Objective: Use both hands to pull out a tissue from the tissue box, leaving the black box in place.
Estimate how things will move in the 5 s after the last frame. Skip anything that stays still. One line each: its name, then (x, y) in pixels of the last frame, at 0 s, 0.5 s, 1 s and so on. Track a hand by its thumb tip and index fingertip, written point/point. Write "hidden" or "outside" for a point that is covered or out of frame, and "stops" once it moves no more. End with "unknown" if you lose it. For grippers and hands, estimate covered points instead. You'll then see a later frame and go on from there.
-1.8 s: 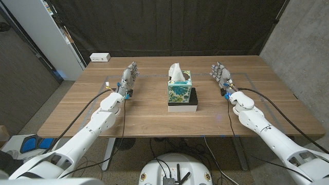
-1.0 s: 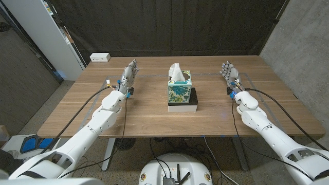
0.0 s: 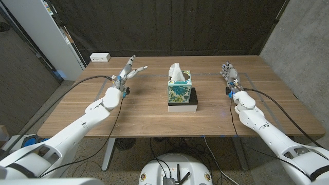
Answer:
left robot hand: (147, 67)/(135, 55) (149, 69)/(136, 55) (150, 70)/(137, 55) (151, 72)/(138, 58) (152, 75)/(138, 60) (152, 77)/(139, 62) (153, 80)/(140, 65) (155, 84)/(142, 68) (155, 88)/(143, 70) (156, 91)/(144, 73) (157, 92)/(147, 73)

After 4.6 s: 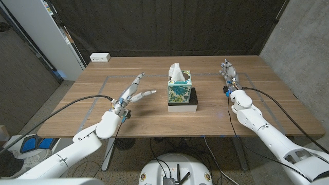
left robot hand: (156, 91)/(144, 73) (158, 92)/(148, 73) (160, 92)/(152, 74) (162, 93)/(155, 74) (166, 94)/(161, 75) (169, 92)/(166, 73) (173, 92)/(170, 72) (175, 92)/(172, 75) (175, 92)/(173, 77) (175, 92)/(173, 77) (174, 88)/(171, 74)
right robot hand: (226, 59)/(222, 63) (226, 59)/(222, 63) (226, 59)/(223, 63) (227, 59)/(223, 63) (228, 60)/(224, 63) (230, 59)/(226, 63) (231, 59)/(227, 63) (232, 59)/(228, 63) stops

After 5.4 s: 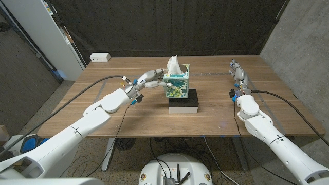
floral tissue box: (177, 81) (175, 78) stops
white tissue: (174, 66) (173, 61) stops
left robot hand: (172, 85)/(168, 70) (171, 81)/(167, 66) stops
right robot hand: (234, 60)/(230, 63) (234, 60)/(231, 64) (235, 61)/(232, 64) (236, 62)/(233, 65) (238, 64)/(234, 67) (239, 67)/(235, 69) (241, 69)/(237, 72) (243, 72)/(238, 74) (244, 74)/(239, 76) (245, 75)/(240, 77) (245, 76)/(241, 78)

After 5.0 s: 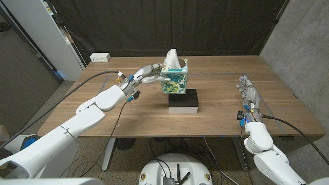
right robot hand: (245, 76)/(241, 78) (245, 71)/(240, 73) (244, 66)/(240, 69) (248, 61)/(242, 65) (251, 56)/(244, 61) (252, 51)/(245, 57) (251, 49)/(245, 54) (249, 47)/(245, 52) (246, 47)/(243, 47) (238, 46)/(239, 42) (232, 46)/(237, 39)

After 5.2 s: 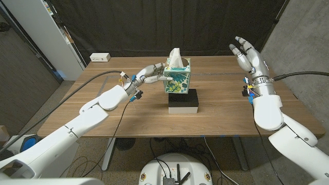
right robot hand: (231, 46)/(236, 38) (230, 46)/(235, 37) (226, 46)/(231, 37) (219, 44)/(223, 35) (210, 43)/(213, 33) (203, 43)/(205, 32) (196, 45)/(198, 33) (190, 48)/(191, 35) (185, 51)/(185, 38) (182, 52)/(181, 41) (179, 54)/(178, 44)

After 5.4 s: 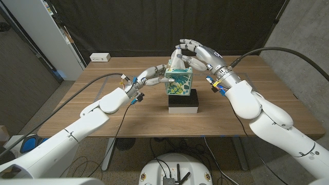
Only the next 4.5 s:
white tissue: (177, 60) (178, 60) (178, 60) (179, 60) (181, 60) (181, 60) (180, 58) (183, 54) (185, 50) (187, 46)
right robot hand: (177, 55)/(176, 47) (177, 57)/(177, 47) (177, 59)/(179, 46) (182, 60)/(184, 53) (184, 60)/(185, 55) (182, 58)/(185, 54) (182, 53)/(184, 51) (184, 46)/(186, 44) (188, 40)/(190, 38) (192, 32)/(195, 31)

